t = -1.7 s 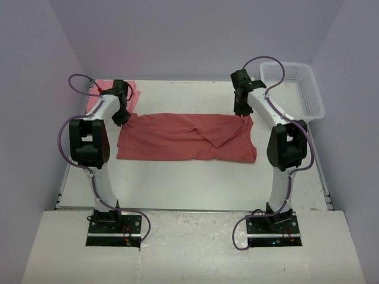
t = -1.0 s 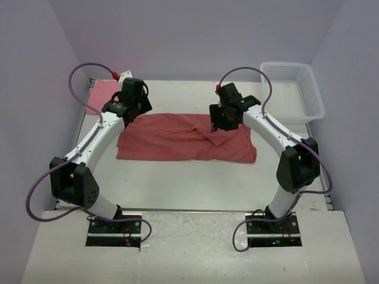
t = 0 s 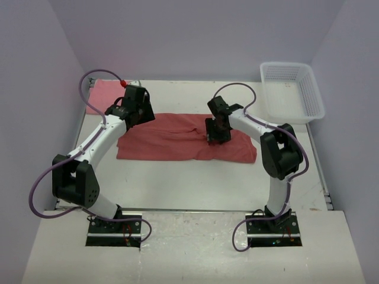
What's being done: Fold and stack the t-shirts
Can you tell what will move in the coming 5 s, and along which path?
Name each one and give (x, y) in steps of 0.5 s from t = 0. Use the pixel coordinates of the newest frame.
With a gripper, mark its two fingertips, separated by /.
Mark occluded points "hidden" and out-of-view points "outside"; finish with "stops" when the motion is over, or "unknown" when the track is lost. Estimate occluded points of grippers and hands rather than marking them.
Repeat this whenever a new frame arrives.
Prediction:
dark red t-shirt: (187, 137) (187, 137) (187, 137) (187, 137) (187, 137) (186, 137) (184, 141) (182, 143) (184, 145) (187, 147) (187, 147)
robot's left gripper: (142, 119)/(152, 116) (141, 117)/(151, 114) (142, 119)/(152, 116) (142, 118)/(152, 115) (153, 106)/(153, 106) (145, 122)/(145, 122) (141, 132)/(141, 132) (139, 148)/(139, 148) (158, 167)/(158, 167) (173, 119)/(173, 119) (192, 119)/(192, 119)
robot's right gripper: (210, 143)/(220, 143) (218, 140)/(218, 140) (199, 106)/(208, 105) (210, 123)/(226, 121) (209, 144)/(209, 144) (212, 152)/(212, 152) (210, 150)/(210, 150) (213, 143)/(213, 143) (213, 122)/(213, 122) (219, 96)/(225, 97) (214, 156)/(214, 156)

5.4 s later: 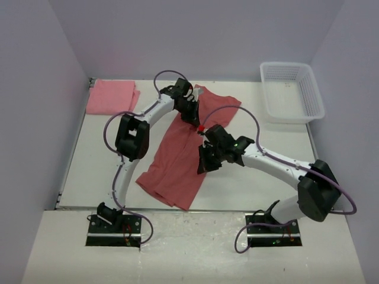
dark red t-shirt: (187, 147) (186, 143) (177, 141) (174, 142) (176, 144) (179, 146) stops
robot's left gripper: (201, 126)/(201, 126) (198, 125)/(198, 125) (185, 123)/(185, 123) (171, 126)/(171, 126) (179, 125)/(179, 125) (186, 124)/(187, 124) (160, 132)/(171, 131) (144, 163)/(157, 161) (140, 171)/(152, 166) (141, 183)/(153, 178) (138, 190)/(151, 185)
robot's right gripper: (198, 173)/(198, 173) (184, 191)/(184, 191) (185, 192)/(185, 192) (196, 186)/(196, 186) (198, 193)/(198, 193) (197, 187)/(198, 187) (205, 194)/(217, 193) (202, 200)/(213, 200) (194, 201)/(204, 202) (195, 202)/(200, 203) (200, 203)/(200, 203)

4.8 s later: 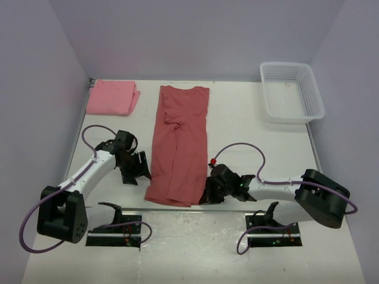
dark red t-shirt: (180, 146) (180, 146) (181, 146) (181, 146) (182, 145) (182, 134) (183, 126) (182, 122) stops
robot's left gripper: (139, 184)/(151, 179) (140, 191)/(151, 186) (146, 197)/(155, 193) (154, 197)/(154, 197) (157, 194)/(157, 194) (160, 173)/(160, 173) (170, 138)/(170, 138) (163, 126)/(163, 126) (165, 122)/(166, 121) (161, 100)/(169, 97) (183, 121)/(183, 121)
robot's right gripper: (200, 203)/(200, 203) (200, 203)/(200, 203) (203, 202)/(203, 202) (204, 202)/(204, 202) (207, 201)/(207, 201) (202, 169)/(202, 169) (204, 138)/(204, 138) (202, 128)/(202, 128) (201, 123)/(201, 123) (203, 98)/(219, 97) (198, 113)/(198, 113)

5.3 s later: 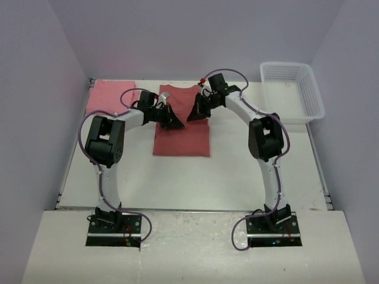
dark red t-shirt: (182, 121) (182, 121) (183, 121) (184, 121) (184, 121) (184, 121) (183, 122) (182, 126) (180, 143) (179, 152) (179, 154)
robot's left gripper: (185, 127)/(185, 127) (181, 124)/(181, 124) (171, 124)/(171, 124) (174, 123)/(174, 123) (176, 122)/(176, 122) (172, 121)/(172, 121) (167, 125)/(167, 125) (165, 128)/(165, 128) (162, 145)/(162, 145) (159, 155)/(159, 155) (155, 152)/(156, 152)
robot's right gripper: (187, 120)/(187, 120) (185, 121)/(185, 121) (191, 125)/(191, 125) (193, 118)/(194, 119) (203, 133)/(203, 133) (199, 151)/(199, 151) (199, 156)/(199, 156) (200, 160)/(200, 160) (202, 177)/(202, 177) (198, 194)/(198, 194) (200, 198)/(201, 198)

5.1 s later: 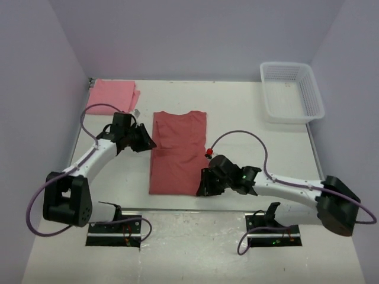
robot's left gripper: (153, 147)/(157, 146) (142, 159)/(150, 156) (139, 169)/(147, 166) (137, 172)/(145, 170) (135, 180)/(144, 177) (140, 190)/(150, 186) (144, 194)/(153, 190) (146, 192)/(154, 188) (152, 196)/(157, 193) (155, 196)/(155, 196) (154, 198)/(154, 198)
robot's right gripper: (197, 194)/(201, 194) (202, 192)/(220, 189) (201, 188)/(213, 189) (195, 191)/(203, 193) (200, 194)/(200, 194) (199, 194)/(199, 194) (201, 195)/(201, 195) (202, 195)/(202, 195) (202, 195)/(202, 195) (203, 195)/(203, 195) (208, 197)/(208, 197)

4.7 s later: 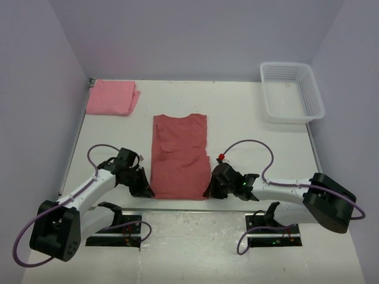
dark red t-shirt: (180, 158) (182, 160) (181, 151) (182, 134) (174, 119) (174, 119) (174, 120) (173, 130) (177, 151) (178, 169) (179, 169)
robot's left gripper: (154, 196)/(154, 196) (155, 198)/(155, 198) (156, 170)/(156, 170) (168, 118)/(168, 118) (151, 102)/(166, 97) (166, 85)/(166, 85) (179, 113)/(179, 113) (175, 132)/(175, 132) (181, 154)/(181, 154) (182, 154)/(182, 154) (174, 157)/(174, 157)
robot's right gripper: (205, 195)/(205, 195) (209, 198)/(209, 198) (203, 181)/(203, 181) (200, 124)/(200, 124) (199, 98)/(216, 100) (193, 110)/(193, 110) (182, 126)/(182, 126) (188, 143)/(188, 143) (191, 170)/(191, 170) (190, 176)/(192, 175) (196, 155)/(196, 155)

